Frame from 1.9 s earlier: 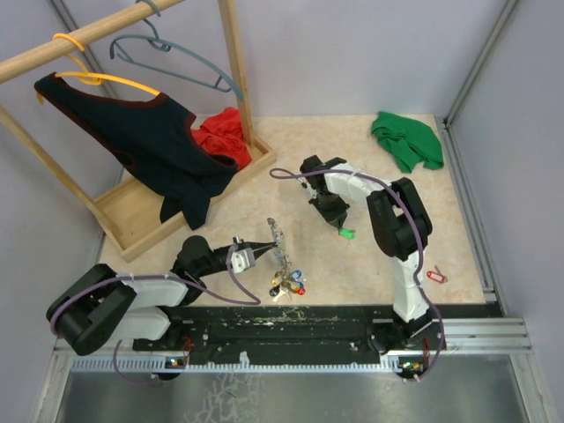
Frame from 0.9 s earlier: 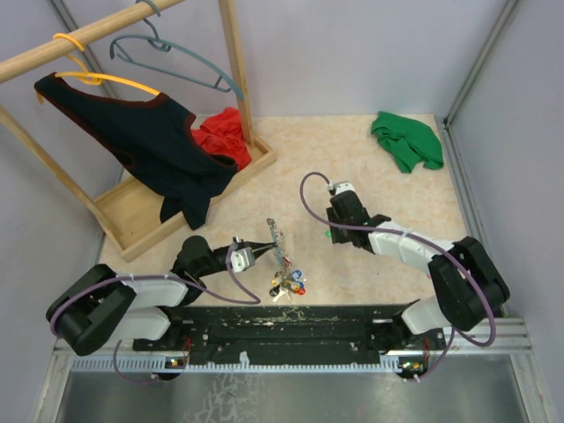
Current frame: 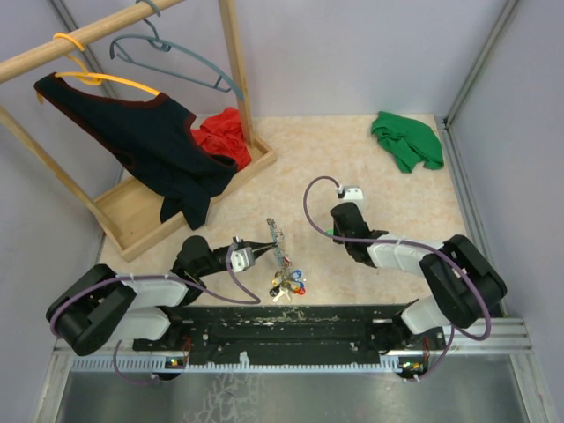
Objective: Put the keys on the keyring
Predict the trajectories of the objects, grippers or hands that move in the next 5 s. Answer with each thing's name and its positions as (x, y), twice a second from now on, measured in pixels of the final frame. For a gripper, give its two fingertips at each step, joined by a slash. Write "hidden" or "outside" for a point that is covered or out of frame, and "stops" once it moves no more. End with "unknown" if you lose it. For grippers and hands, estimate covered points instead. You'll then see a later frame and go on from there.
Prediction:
key with green tag: (339, 234) hidden hidden (340, 243) (329, 236) (328, 234) hidden hidden hidden hidden hidden
robot's right gripper: (338, 228)/(341, 228) (341, 231)/(341, 231) (342, 223)/(343, 223) (339, 238)/(340, 238) (325, 230)/(325, 229) (318, 227)/(324, 224) (322, 232)/(329, 229) (321, 227)/(326, 225) stops

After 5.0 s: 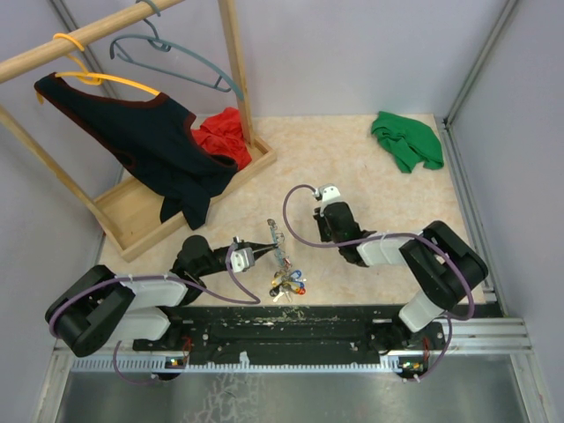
key with green tag: hidden hidden (319, 227) (303, 228) (290, 244) (282, 253) stops
robot's right gripper: (319, 224)/(323, 223) (321, 224)/(322, 224) (321, 224)/(322, 224) (306, 223)/(306, 223) (292, 240)/(292, 239) (285, 243)/(285, 242) (282, 247)/(282, 246) stops

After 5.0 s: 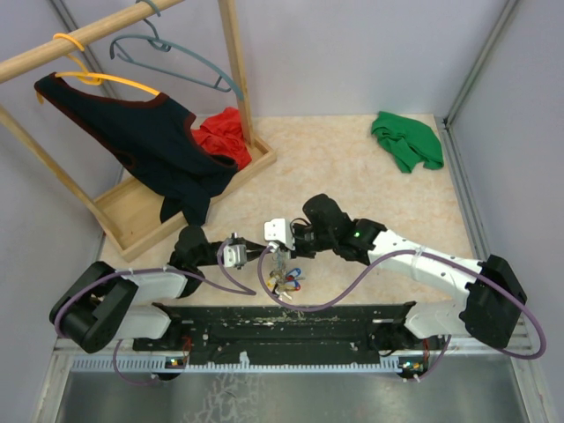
large keyring with colourful keys: (282, 267) (282, 267) (282, 267) (282, 267) (282, 267) (282, 266) (282, 265) (281, 262) (277, 257) (271, 255) (268, 255)
robot's left gripper: (277, 249)/(277, 249) (277, 250)/(277, 250) (277, 250)/(277, 250) (277, 251)/(277, 251) (277, 250)/(277, 250) (276, 250)/(276, 250) (273, 249)/(273, 249) (274, 244)/(274, 244) (273, 244)/(273, 244) (262, 237)/(262, 237) (259, 236)/(259, 236)
robot's right gripper: (282, 248)/(282, 247) (282, 248)/(282, 247) (282, 249)/(282, 248) (280, 250)/(280, 249) (278, 250)/(278, 249) (275, 249)/(275, 248) (272, 247)/(272, 245) (275, 250)/(275, 239) (285, 245)/(286, 235) (290, 246)/(294, 237) (286, 252)/(289, 247)

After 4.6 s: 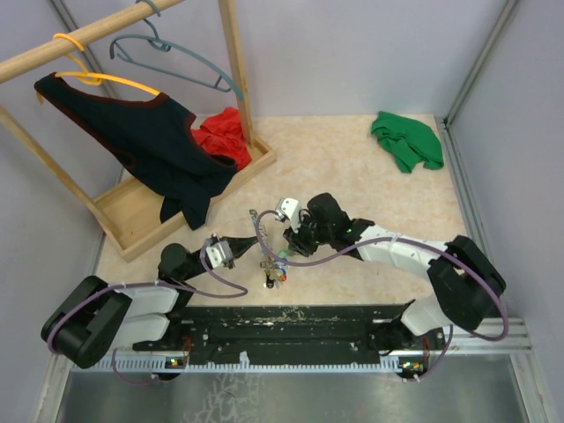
key with green tag: (285, 253) (283, 254) (285, 256) (298, 255) (312, 254) stops
robot's right gripper: (289, 247)/(293, 239) (287, 253)/(289, 249) (289, 252)/(289, 251) (318, 243)/(318, 242) (328, 248)/(329, 247) (313, 244)/(316, 238) (312, 237)/(317, 231) (311, 245)/(315, 240) stops

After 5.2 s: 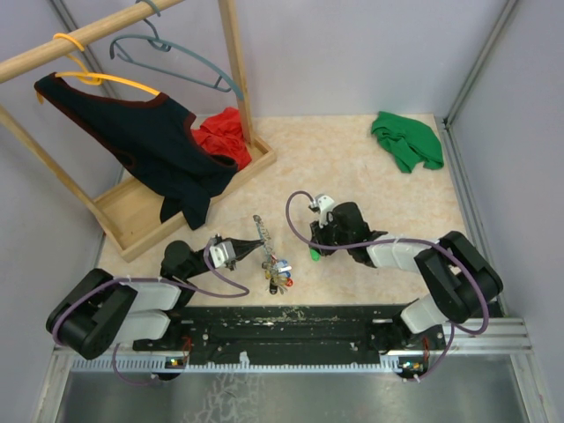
key with green tag: (316, 253) (316, 254) (313, 249) (308, 245) stops

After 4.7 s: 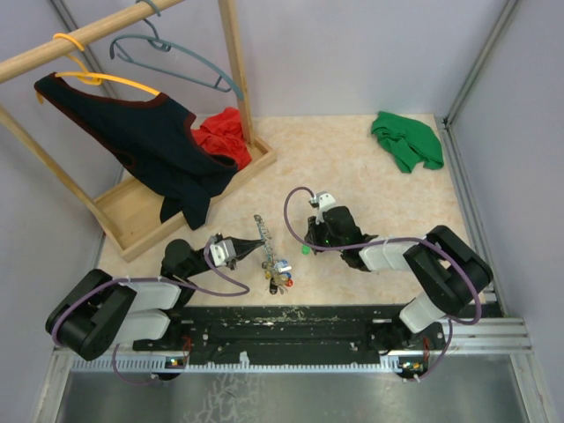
key with green tag: (308, 249) (308, 249) (303, 239) (294, 238) (284, 247) (279, 251) stops
robot's left gripper: (264, 241)/(264, 241) (264, 241)/(264, 241) (264, 242)/(264, 242) (267, 241)/(267, 241) (268, 244)/(268, 244) (271, 249)/(271, 249) stops
robot's right gripper: (306, 237)/(309, 236) (308, 238)/(309, 238) (306, 238)/(307, 238) (290, 236)/(290, 236) (280, 247)/(280, 246) stops

